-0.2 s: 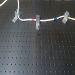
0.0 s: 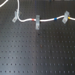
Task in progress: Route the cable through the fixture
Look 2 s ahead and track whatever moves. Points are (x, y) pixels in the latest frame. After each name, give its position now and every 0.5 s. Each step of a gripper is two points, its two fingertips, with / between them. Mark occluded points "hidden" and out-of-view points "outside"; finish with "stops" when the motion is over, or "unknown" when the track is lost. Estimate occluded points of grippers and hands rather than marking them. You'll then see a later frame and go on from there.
white cable with colored bands: (33, 20) (31, 19) (32, 20) (32, 21) (32, 21)
robot gripper: outside (17, 4)/(19, 4) (18, 3)/(20, 3) (17, 2)/(19, 1) (17, 1)/(19, 1)

